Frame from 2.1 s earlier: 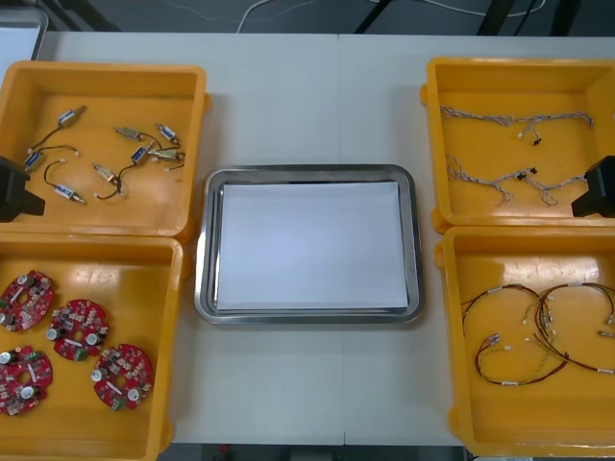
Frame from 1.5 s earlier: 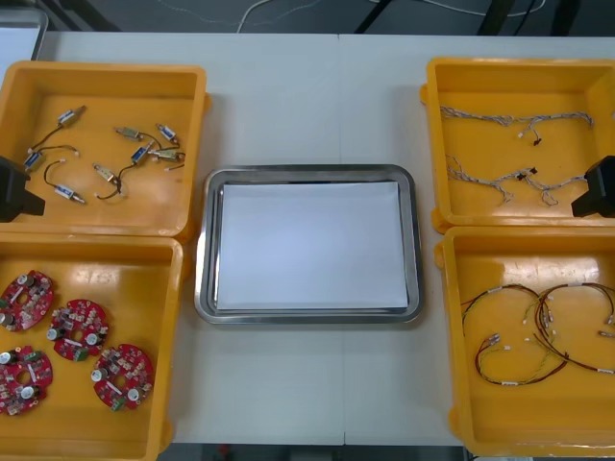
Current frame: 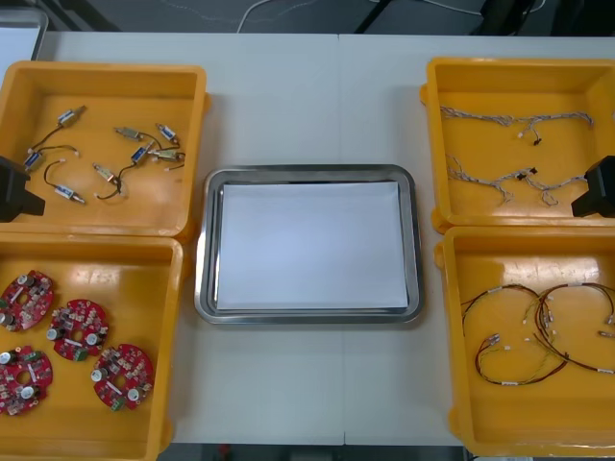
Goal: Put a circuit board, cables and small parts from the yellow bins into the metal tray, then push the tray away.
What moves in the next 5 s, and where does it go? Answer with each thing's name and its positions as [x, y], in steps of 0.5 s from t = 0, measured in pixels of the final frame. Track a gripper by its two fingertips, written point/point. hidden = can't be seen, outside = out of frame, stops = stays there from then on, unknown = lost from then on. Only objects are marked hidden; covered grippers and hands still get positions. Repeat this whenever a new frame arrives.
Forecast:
robot's left gripper: [41, 209]/[3, 210] [41, 209]/[3, 210] [41, 209]/[3, 210] [41, 209]/[3, 210] [41, 209]/[3, 210] [43, 216]/[6, 217] [23, 279]/outside [29, 318]/outside [56, 319]/[23, 311] [56, 352]/[28, 335] [76, 358]/[48, 343]
robot's right gripper: [575, 213]/[612, 215] [575, 213]/[612, 215] [575, 213]/[612, 215] [575, 213]/[612, 215] [574, 220]/[611, 221] [579, 245]/[613, 239] [611, 292]/outside outside outside outside [613, 367]/outside

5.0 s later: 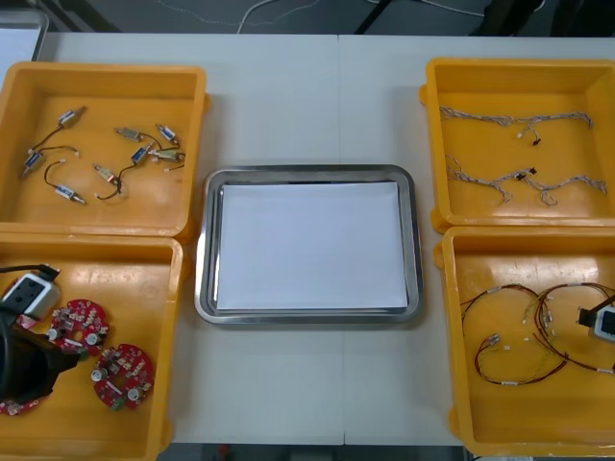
round red circuit board: [78, 329] [78, 329] [78, 329] [78, 329] [78, 329] [78, 329] [78, 328] [84, 324] [52, 298] [74, 261] [96, 224]
red, black and yellow cable: [590, 355] [590, 355] [590, 355] [590, 355] [590, 355] [590, 355] [589, 353] [586, 332] [610, 300] [599, 284] [588, 269]
robot's left gripper: [76, 358]/[48, 343] [81, 369]/[54, 355] [84, 361]/[58, 347] [91, 360]/[65, 345] [93, 360]/[67, 347] [90, 357]/[70, 347] [83, 353]/[79, 351] [88, 352]/[84, 349] [53, 329]/[48, 326] [61, 262]/[55, 261] [108, 258]/[102, 257]
robot's right gripper: [613, 367]/outside [613, 386]/outside [604, 393]/[609, 361] [610, 392]/outside [607, 391]/[613, 360] [603, 376]/[604, 366] [600, 370]/[600, 370] [600, 354]/[600, 353] outside outside [593, 291]/[594, 290]

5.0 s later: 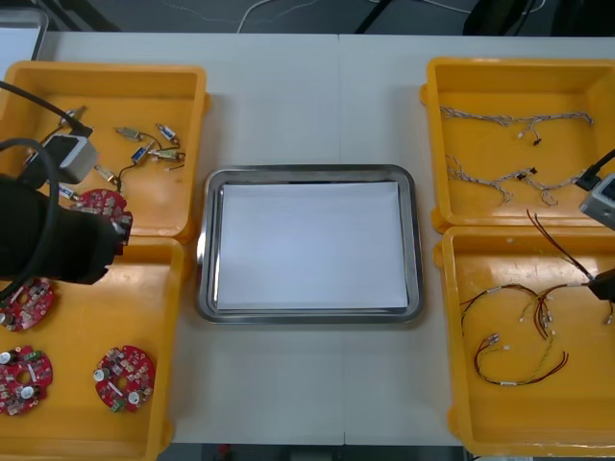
round red circuit board: [96, 224] hidden hidden hidden hidden hidden hidden hidden [251, 263] stops
red, black and yellow cable: [588, 269] [575, 261] [571, 261] [571, 261] [571, 261] [571, 261] [571, 261] [565, 266] [542, 272] [466, 271] [405, 271]
robot's left gripper: [108, 258]/[102, 257] [180, 259]/[173, 259] [198, 254]/[192, 254] [242, 260]/[236, 259] [262, 274]/[257, 273] [259, 283]/[253, 282] [263, 285]/[258, 284] [275, 286]/[245, 281] [271, 253]/[237, 250] [226, 192]/[188, 196] [142, 160]/[104, 158]
robot's right gripper: [593, 291]/[594, 290] [578, 279]/[579, 278] [575, 281]/[575, 281] [574, 281]/[575, 281] [574, 281]/[575, 281] [574, 281]/[575, 281] [574, 281]/[575, 281] [574, 281]/[575, 281] [546, 297]/[547, 297] [465, 285]/[465, 284] [399, 277]/[399, 277]

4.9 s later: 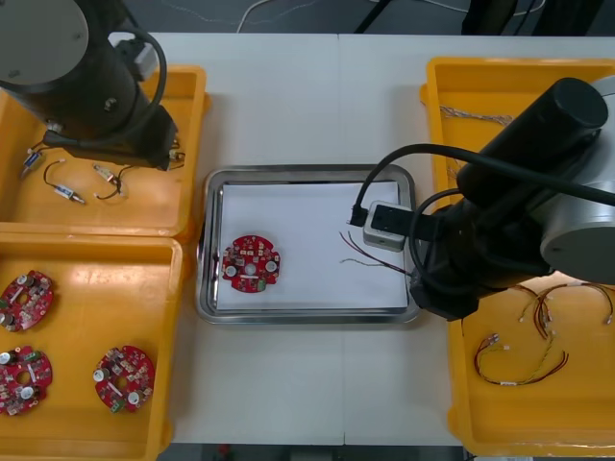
red, black and yellow cable: [408, 269] [390, 277] [372, 286] [355, 290] [345, 276] stops
small solenoid with black lead: [63, 187] [63, 187] [63, 187] [63, 187] [63, 187] [63, 187] [63, 187] [68, 186] [74, 184] [78, 177] [82, 168]
robot's left gripper: [162, 166]/[124, 162] [69, 132]/[33, 141] [32, 165]/outside [40, 163]/[10, 182] [58, 158]/[32, 178] [73, 170]/[48, 188] [75, 177]/[50, 195] [89, 180]/[66, 198] [85, 186]/[78, 192] [85, 190]/[77, 195] [78, 174]/[68, 179]
robot's right gripper: [413, 281]/[413, 280] [367, 278]/[368, 278] [364, 293]/[364, 292] [361, 293]/[362, 292] [357, 295]/[360, 267] [353, 303]/[356, 272] [389, 266]/[394, 234] [465, 247]/[476, 216] [515, 208]/[533, 182] [556, 193]/[570, 166] [574, 189]/[583, 162]

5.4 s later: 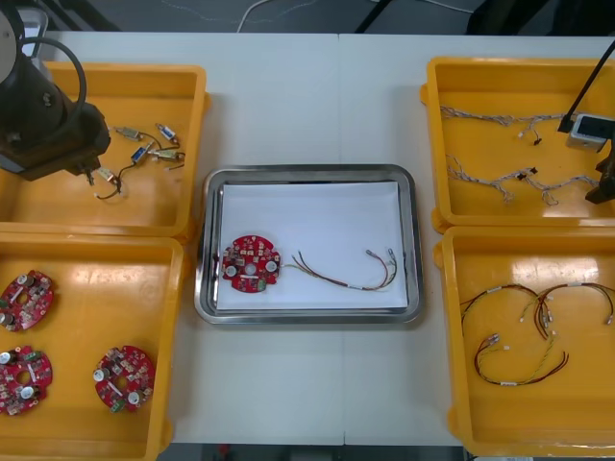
small solenoid with black lead: [86, 161] [121, 170] [171, 197] [212, 213] [226, 211] [231, 211] hidden hidden [241, 204] stops
grey twisted wire harness: [564, 185] [564, 185] [564, 185] [564, 185] [564, 186] [562, 187] [555, 182] [555, 171] [575, 151] [589, 137] [552, 146]
robot's left gripper: [94, 166]/[84, 170] [133, 171]/[122, 173] [177, 211]/[166, 210] [211, 232]/[201, 231] [218, 229]/[207, 227] [235, 228]/[225, 227] [243, 217]/[234, 217] [243, 211]/[234, 210] [245, 215]/[236, 215] [255, 217]/[230, 215] [248, 197]/[218, 197]
robot's right gripper: [589, 199]/[598, 173] [587, 184]/[602, 160] [567, 187]/[580, 162] [563, 191]/[576, 167] [566, 196]/[579, 173] [563, 196]/[575, 173] [561, 186]/[561, 186] [560, 181]/[561, 181] [585, 162]/[585, 162] [607, 144]/[608, 143] [582, 152]/[582, 152]

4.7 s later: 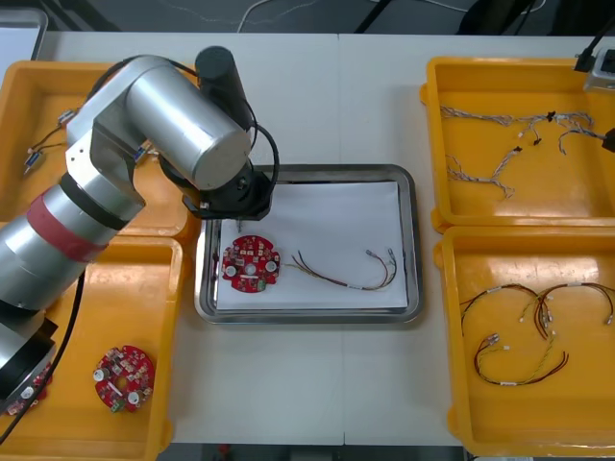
grey twisted wire harness: [590, 135] [527, 153] [438, 177] [370, 211] [350, 222] stops
robot's left gripper: [255, 215]/[229, 213] [234, 167]/[202, 171] [174, 158]/[143, 153] [109, 164]/[76, 162] [75, 160]/[43, 164] [94, 132]/[70, 148] [106, 148]/[85, 164] [107, 154]/[87, 170] [110, 173]/[91, 190] [118, 176]/[103, 189] [119, 180]/[113, 185]
robot's right gripper: [606, 147]/[606, 146] [556, 154]/[556, 153] [445, 185]/[446, 185] [364, 224]/[364, 223] [349, 223]/[349, 222] [350, 234]/[353, 212] [354, 236]/[357, 207] [404, 206]/[408, 175] [456, 213]/[472, 186] [516, 234]/[547, 220] [575, 254]/[613, 254]

